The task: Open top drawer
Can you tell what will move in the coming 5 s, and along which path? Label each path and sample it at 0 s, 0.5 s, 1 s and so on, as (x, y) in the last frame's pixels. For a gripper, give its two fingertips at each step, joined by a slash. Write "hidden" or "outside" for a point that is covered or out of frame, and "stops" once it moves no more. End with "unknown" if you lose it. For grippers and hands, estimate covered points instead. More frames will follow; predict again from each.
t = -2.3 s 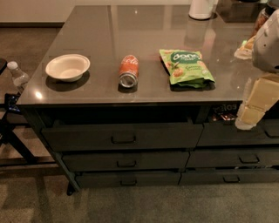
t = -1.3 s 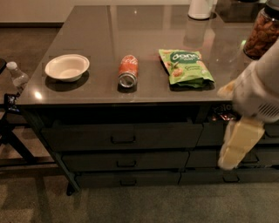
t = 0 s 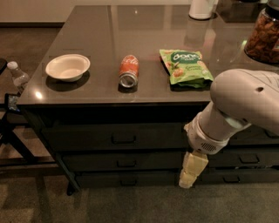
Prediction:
dark gray drawer with metal handle: (123, 128) (123, 128) (123, 128) (123, 128) (123, 128) (123, 128) (123, 128) (123, 129) (123, 132) (123, 135) (123, 136)
robot gripper: (187, 128)/(184, 185) (183, 128)/(180, 182) (174, 126)/(167, 173) (172, 125)/(163, 168) (169, 122)/(159, 163) (165, 121)/(156, 159) (161, 122)/(152, 160) (163, 127)/(155, 165) (166, 129)/(158, 169) (168, 130)/(160, 173) (168, 130)/(160, 173)

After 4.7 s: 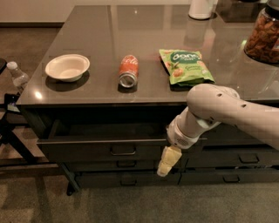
dark gray drawer with metal handle: (123, 136) (123, 136) (123, 136) (123, 136) (122, 143) (122, 150) stops
robot gripper: (169, 130)/(161, 174) (167, 129)/(160, 173) (166, 128)/(158, 172) (164, 133)/(156, 174) (166, 138)/(159, 181) (168, 142)/(162, 188) (168, 144)/(162, 189) (173, 150)/(167, 198) (179, 155)/(173, 209) (182, 157)/(175, 213) (177, 151)/(170, 204)

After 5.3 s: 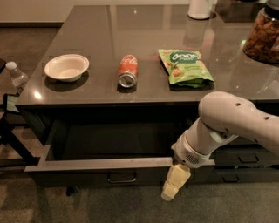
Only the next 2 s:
robot gripper: (174, 148)/(166, 198) (173, 152)/(165, 201) (173, 157)/(165, 204) stops

